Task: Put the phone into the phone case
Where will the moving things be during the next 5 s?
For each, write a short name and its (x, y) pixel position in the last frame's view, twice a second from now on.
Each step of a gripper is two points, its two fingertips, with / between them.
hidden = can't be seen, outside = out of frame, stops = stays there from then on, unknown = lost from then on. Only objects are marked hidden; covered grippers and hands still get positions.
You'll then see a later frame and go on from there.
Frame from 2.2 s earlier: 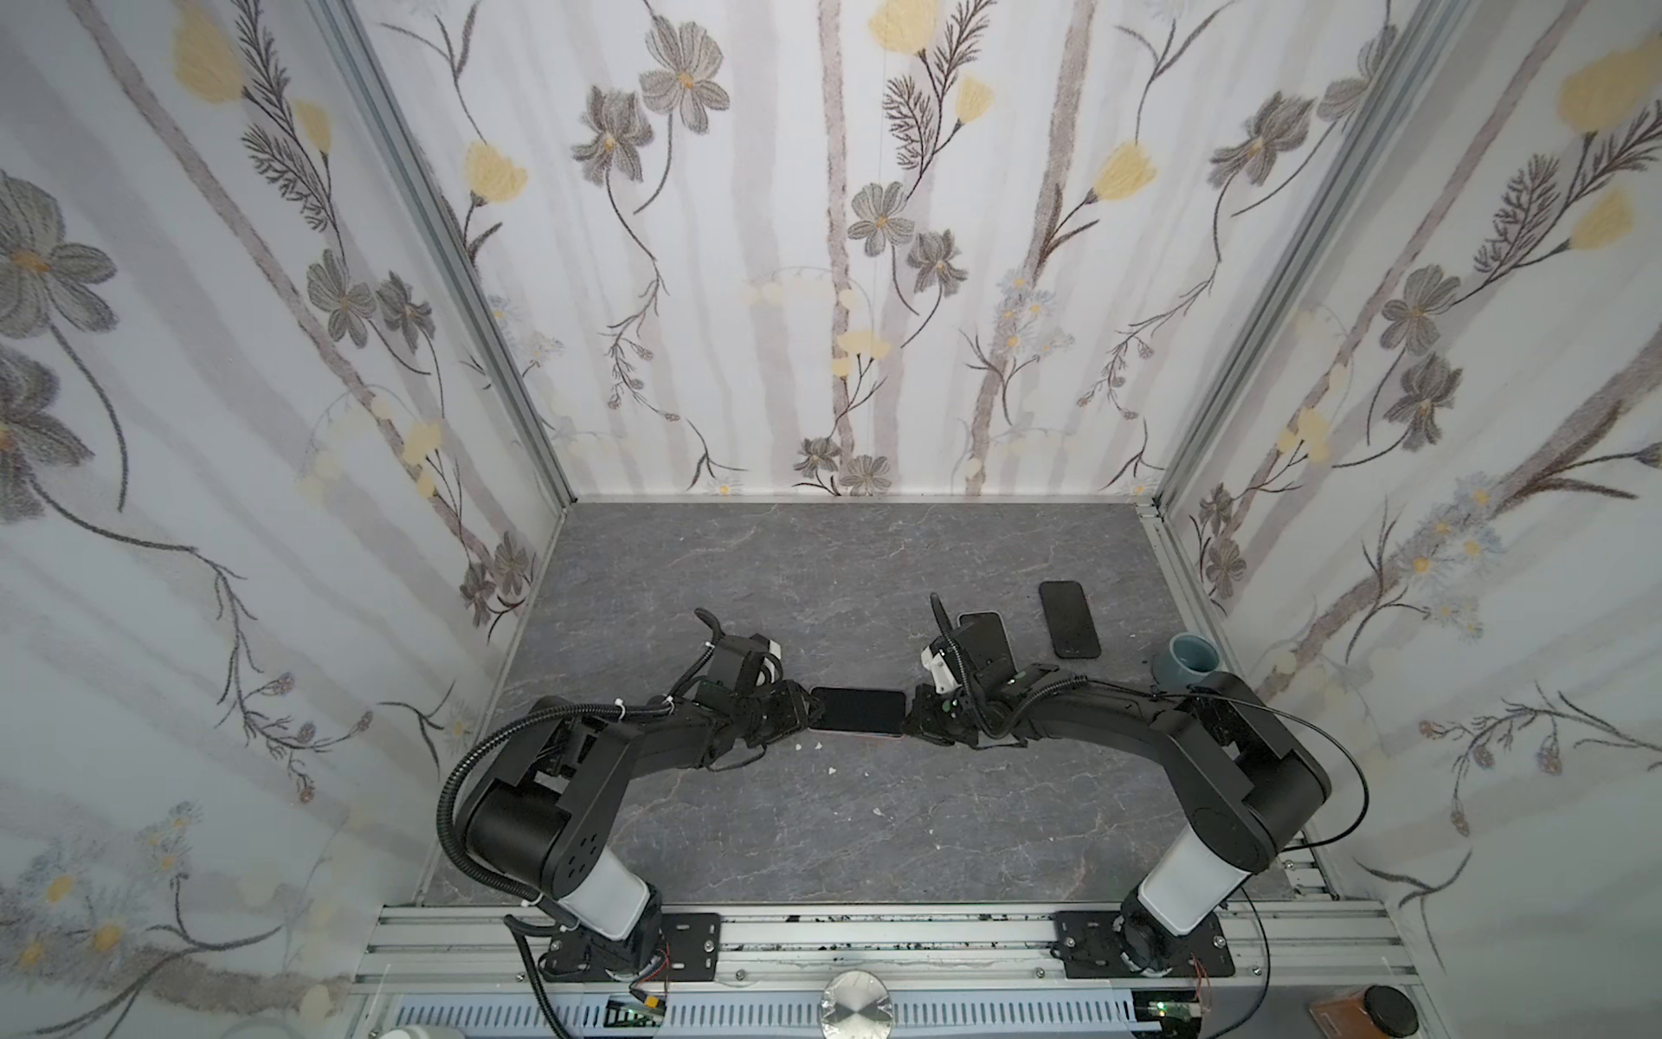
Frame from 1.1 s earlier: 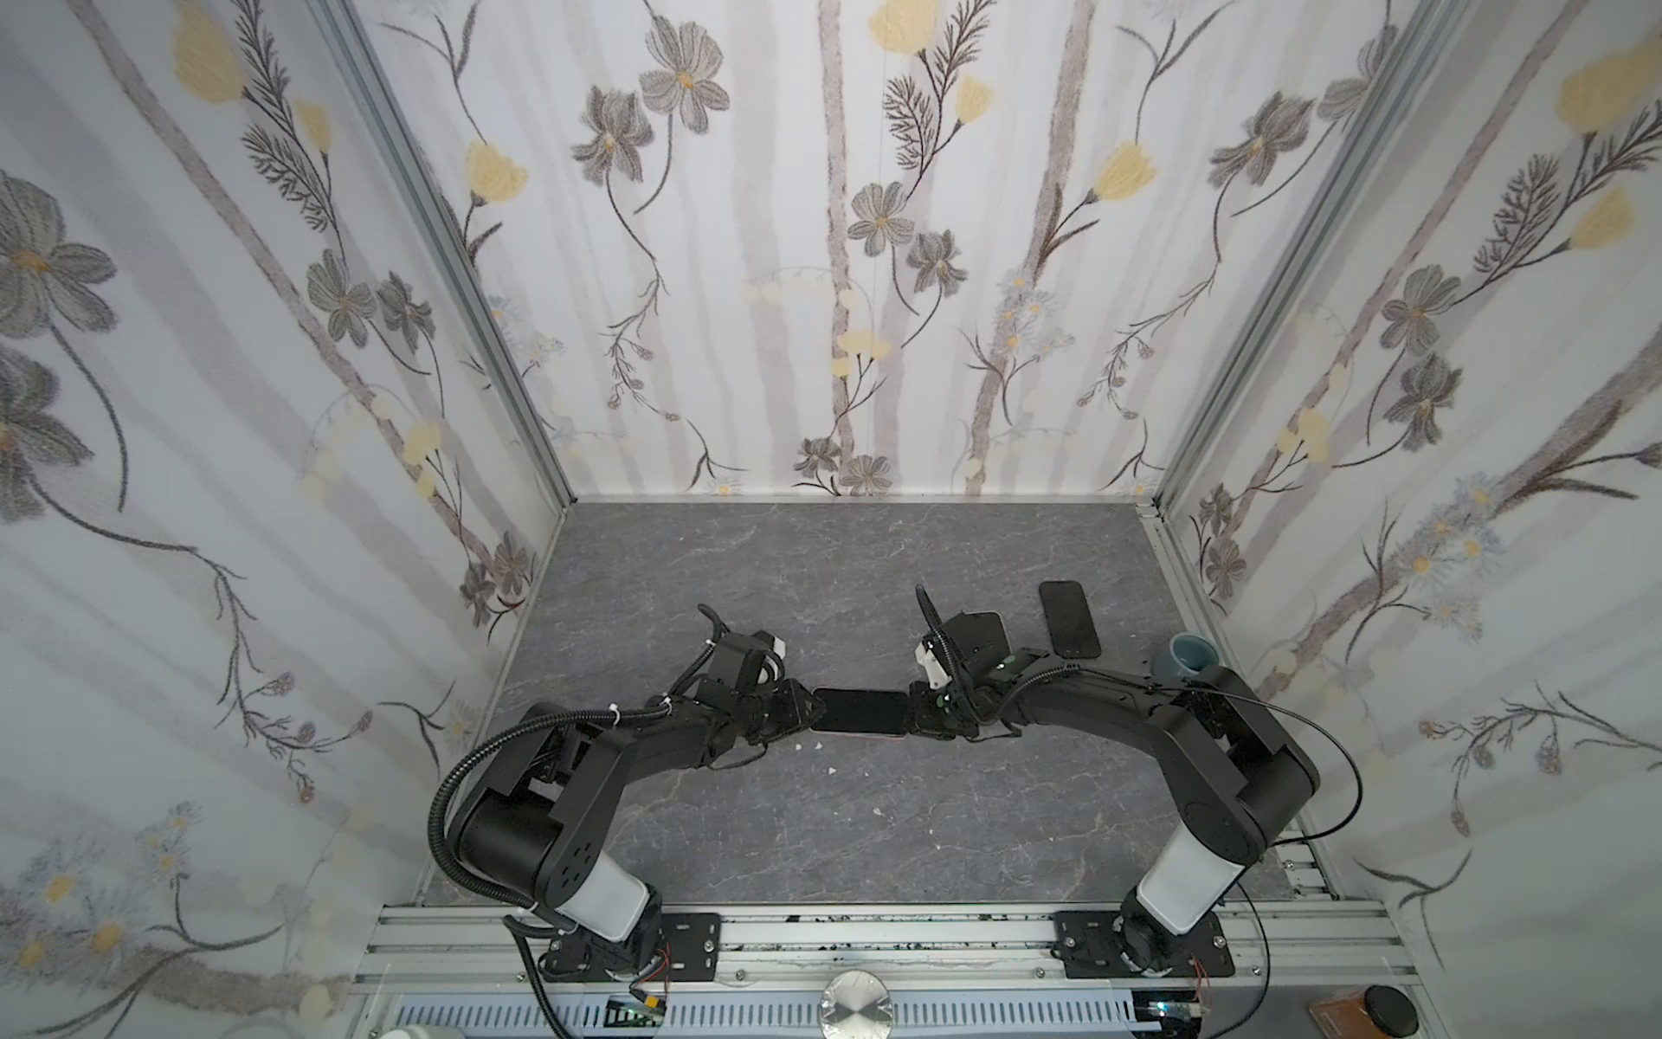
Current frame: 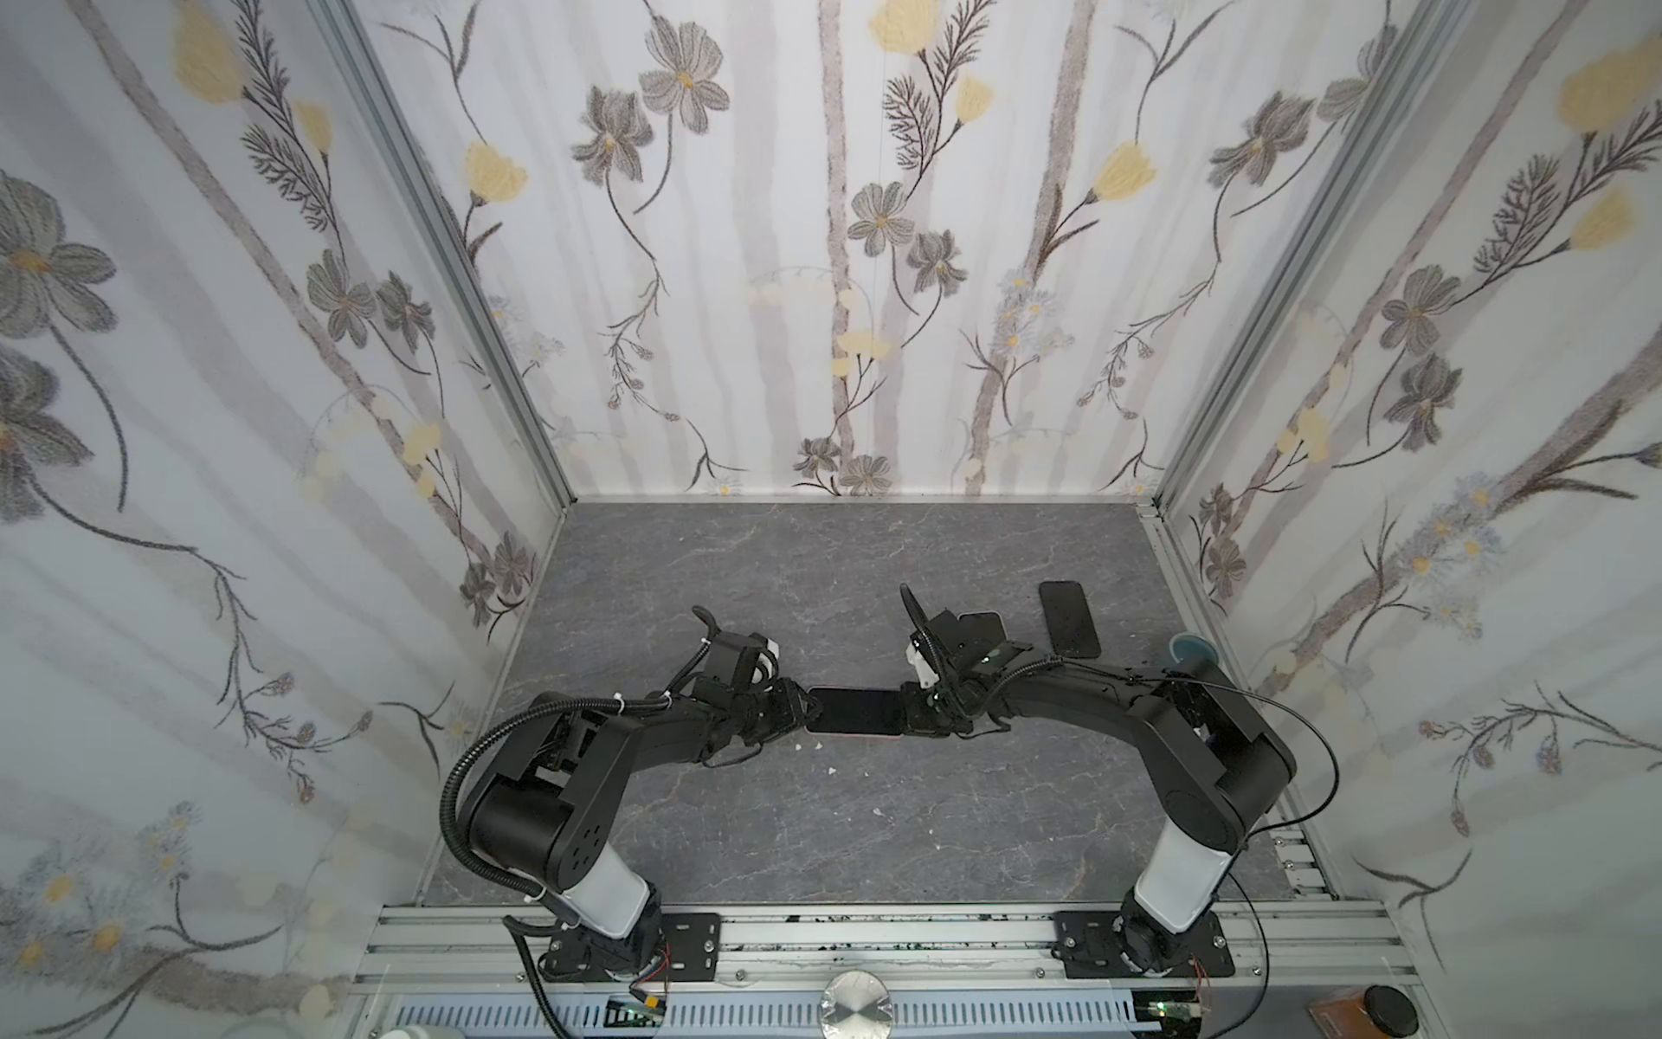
robot's left gripper: (804, 716)/(821, 707) (802, 708)/(819, 700) (784, 641)/(808, 636) (774, 637)/(805, 635) (789, 665)/(816, 660) (790, 680)/(813, 675) (794, 687)/(816, 682) (800, 688)/(820, 683) stops
robot's right gripper: (905, 734)/(909, 734) (907, 725)/(913, 726) (900, 663)/(908, 663) (908, 640)/(939, 635) (895, 651)/(924, 645) (884, 680)/(902, 675) (889, 688)/(905, 685) (898, 692)/(912, 690) (902, 701)/(914, 699) stops

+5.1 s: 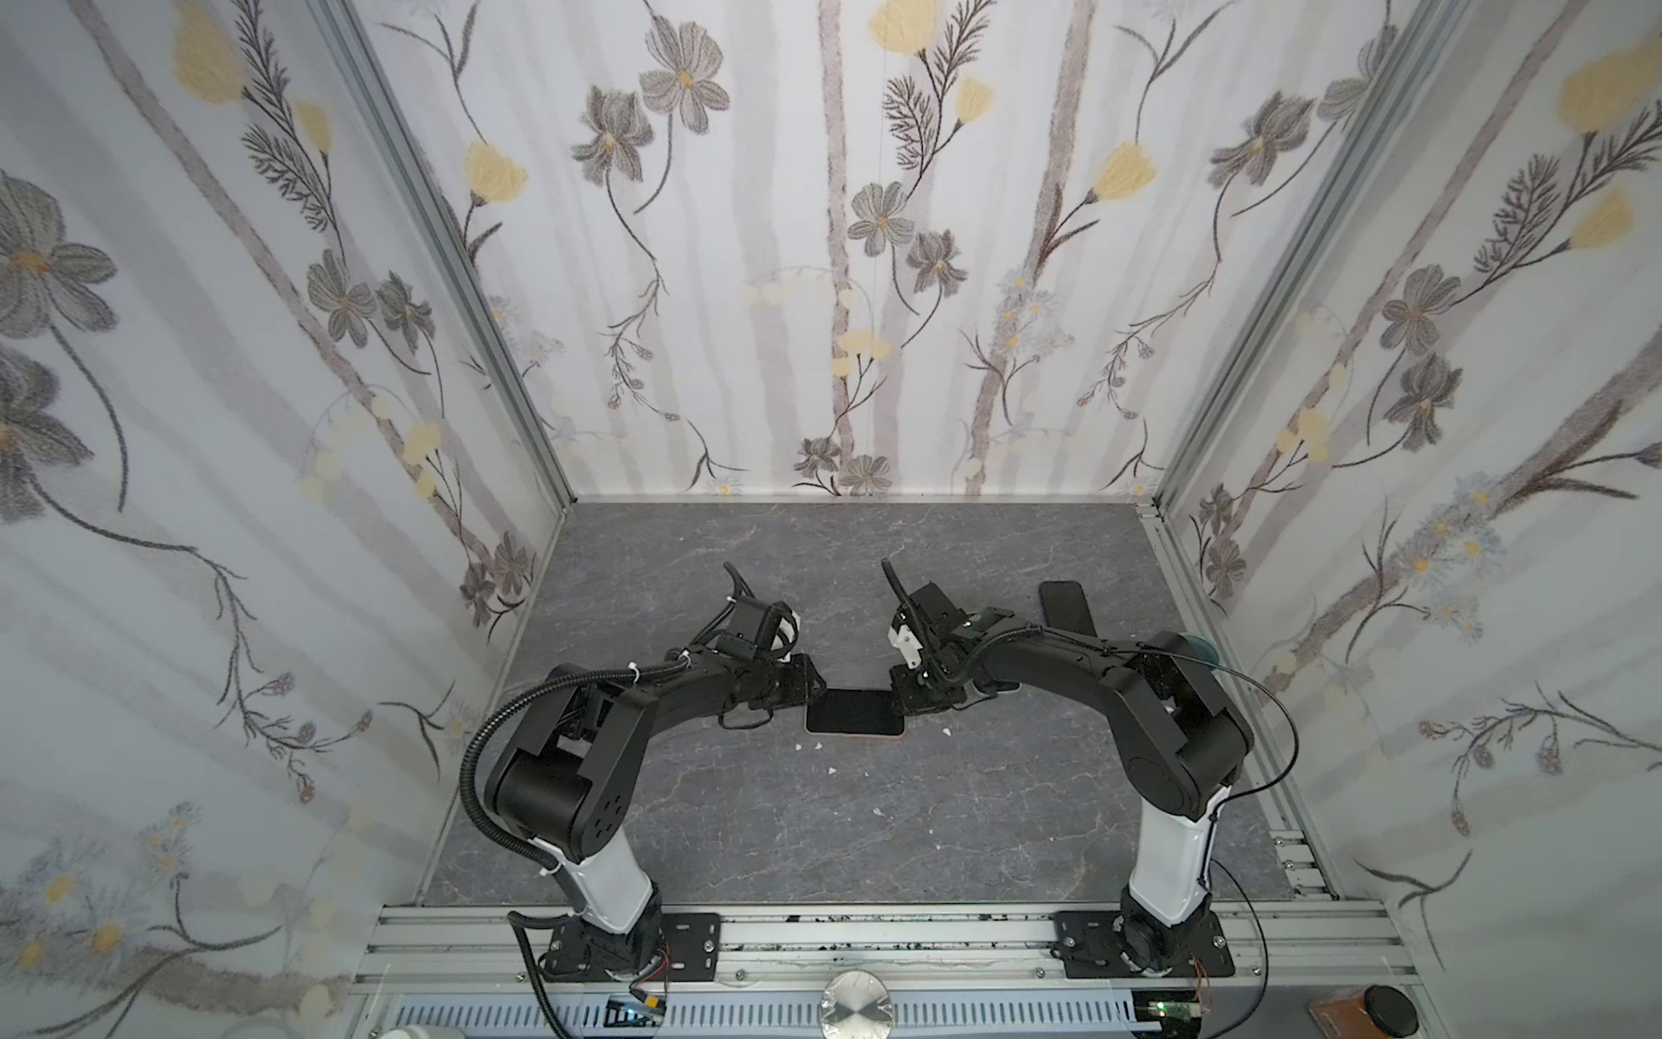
robot's left gripper: (809, 690)/(826, 687) (810, 682)/(827, 679) (812, 687)/(829, 684) (817, 691)/(834, 689) (812, 686)/(831, 684) (812, 688)/(831, 686) (812, 690)/(830, 687) (811, 690)/(829, 688) (811, 688)/(829, 686) (785, 637)/(813, 639) (740, 674)/(787, 697)
robot's right gripper: (896, 710)/(908, 708) (896, 710)/(909, 707) (896, 715)/(908, 713) (895, 714)/(908, 713) (896, 694)/(910, 692) (899, 701)/(906, 700) (901, 708)/(907, 707) (901, 709)/(907, 707) (897, 706)/(905, 704) (867, 637)/(891, 627) (840, 667)/(866, 605)

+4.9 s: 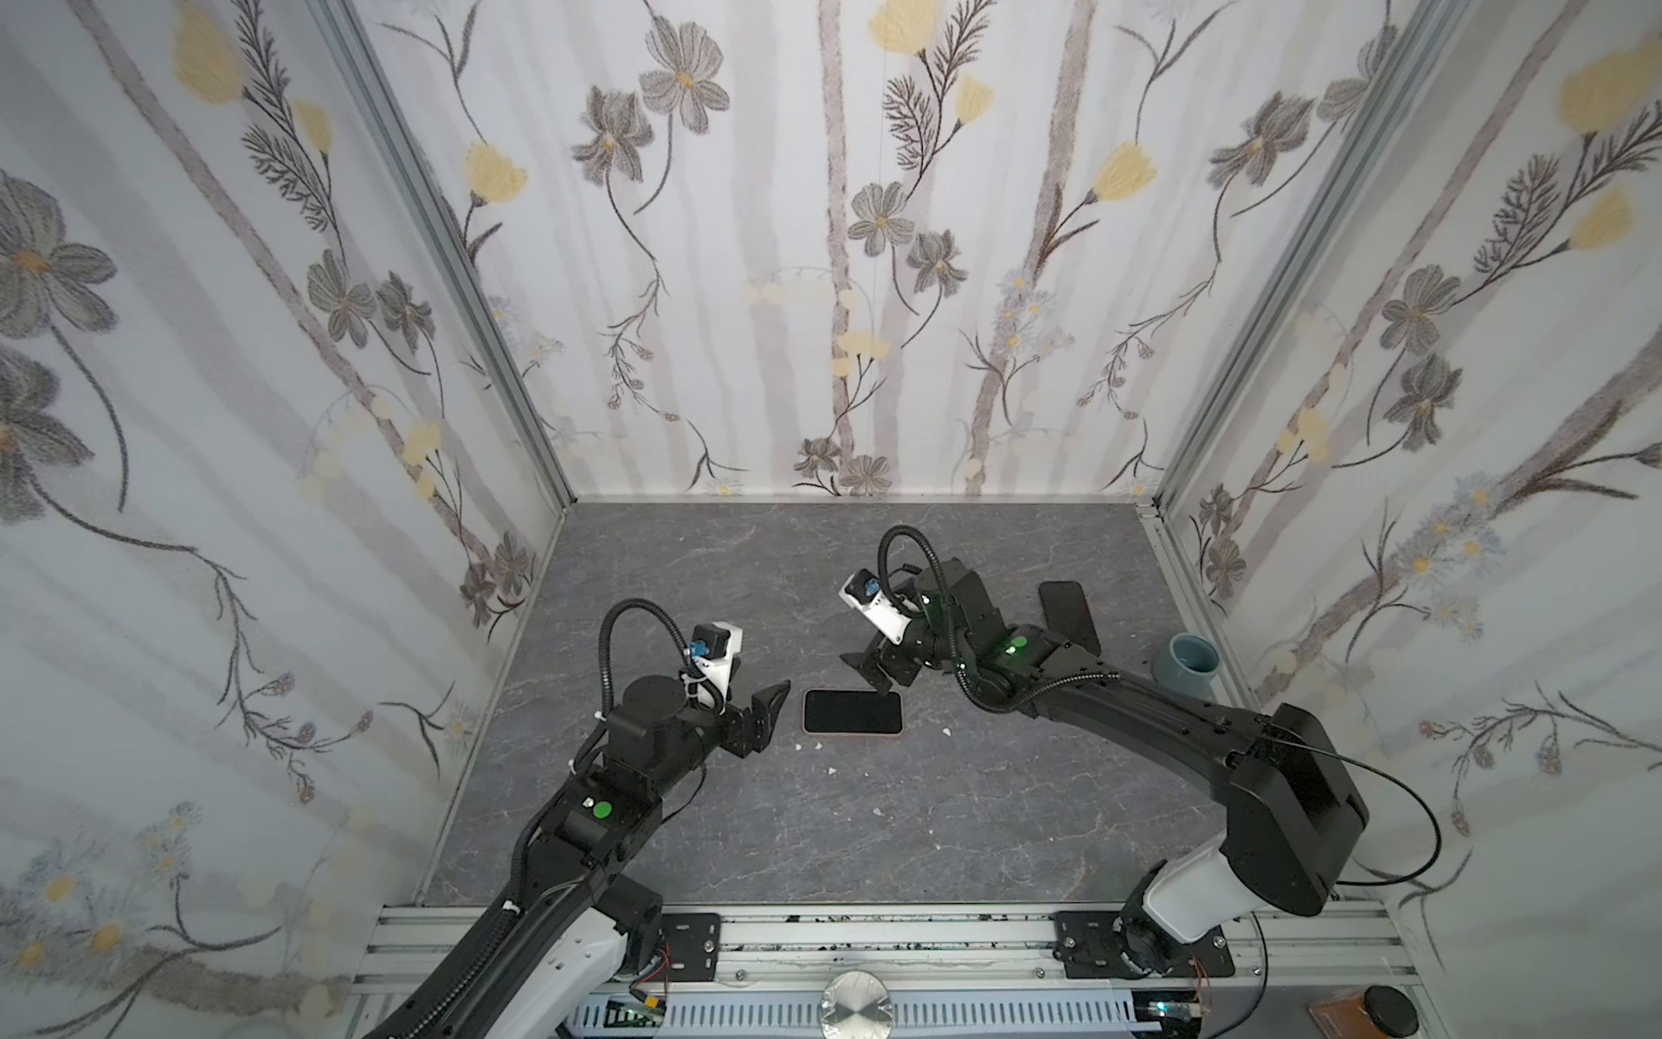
black smartphone: (852, 709) (852, 709) (852, 709) (852, 709) (852, 709) (852, 709) (866, 690) (882, 670) stops
pale pink phone case: (852, 712) (852, 712) (852, 712) (852, 712) (852, 712) (852, 712) (866, 693) (882, 671) stops
robot's left gripper: (741, 664)/(787, 684) (727, 675)/(786, 703) (709, 673)/(774, 697) (696, 670)/(764, 691) (691, 670)/(759, 689) (690, 670)/(758, 689) (691, 670)/(759, 690) (688, 664)/(757, 679) (682, 655)/(751, 657) (616, 628)/(685, 605) (587, 648)/(655, 625)
robot's right gripper: (843, 656)/(880, 600) (841, 701)/(846, 637) (852, 721)/(847, 660) (858, 729)/(850, 668) (858, 736)/(850, 677) (859, 738)/(857, 688) (859, 709)/(876, 675) (862, 674)/(899, 662) (851, 658)/(909, 654) (979, 582)/(1045, 586) (1071, 646)/(1138, 648)

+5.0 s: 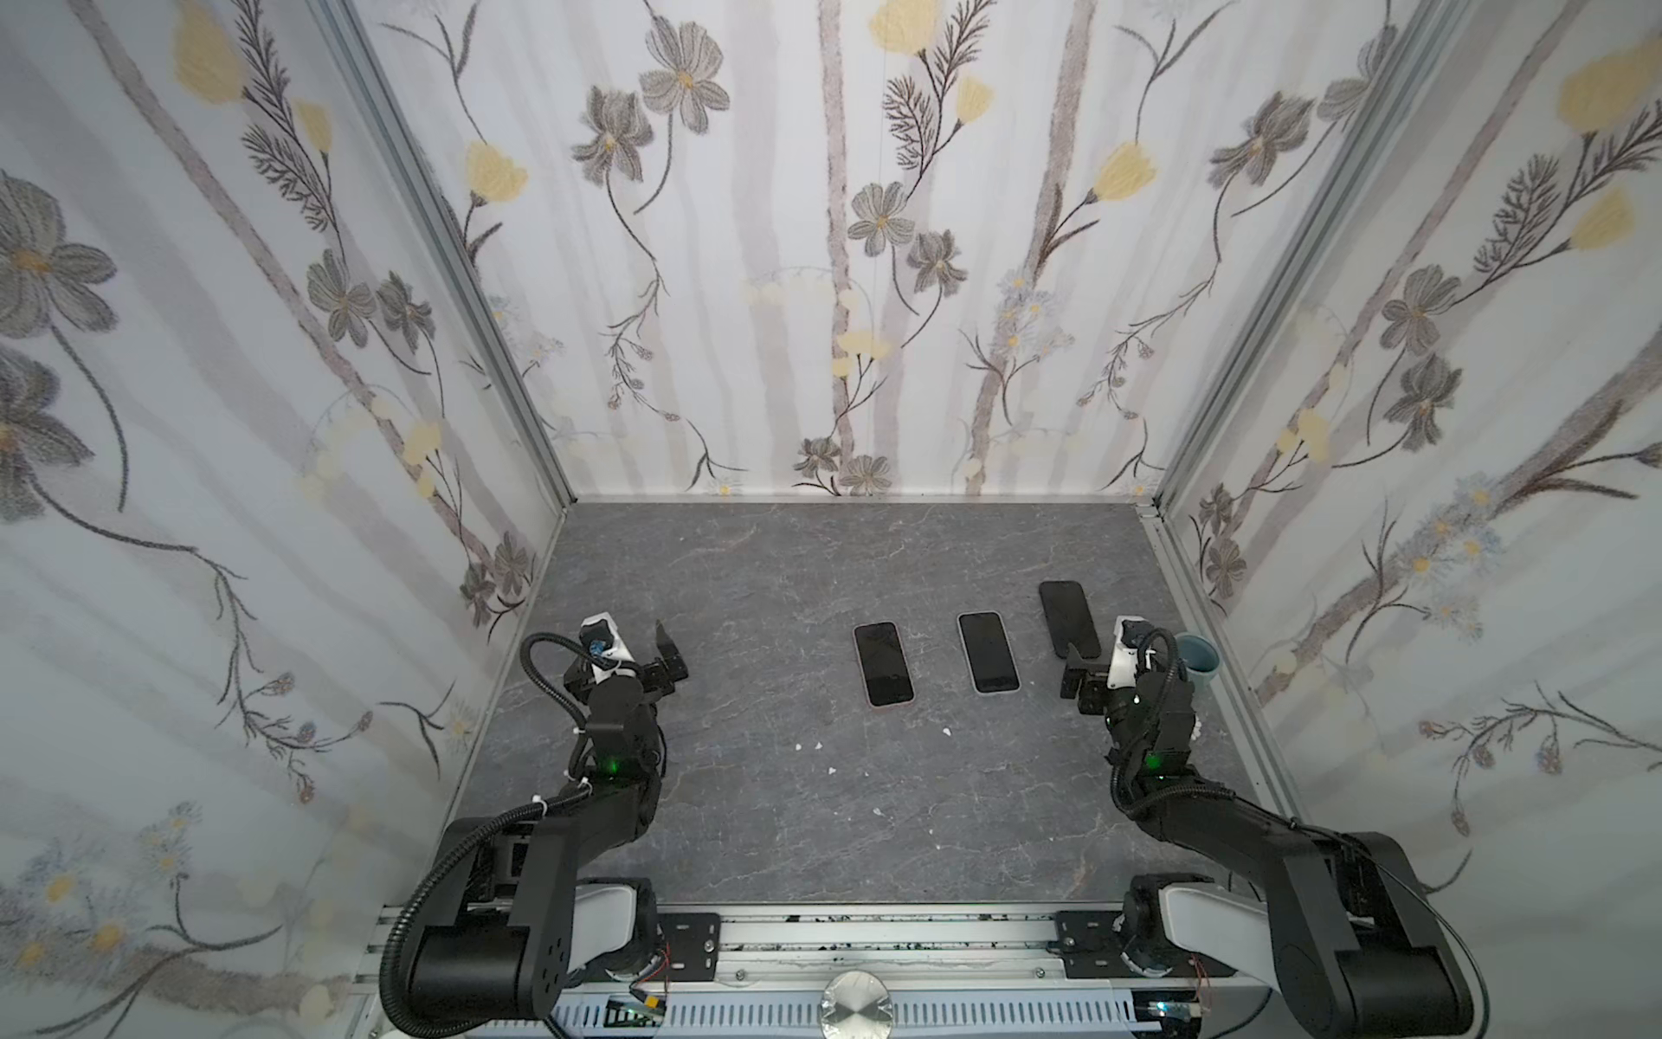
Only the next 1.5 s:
robot's left gripper: (587, 648)/(655, 625) (617, 618)/(683, 610) (615, 620)/(681, 611) (618, 636)/(682, 622)

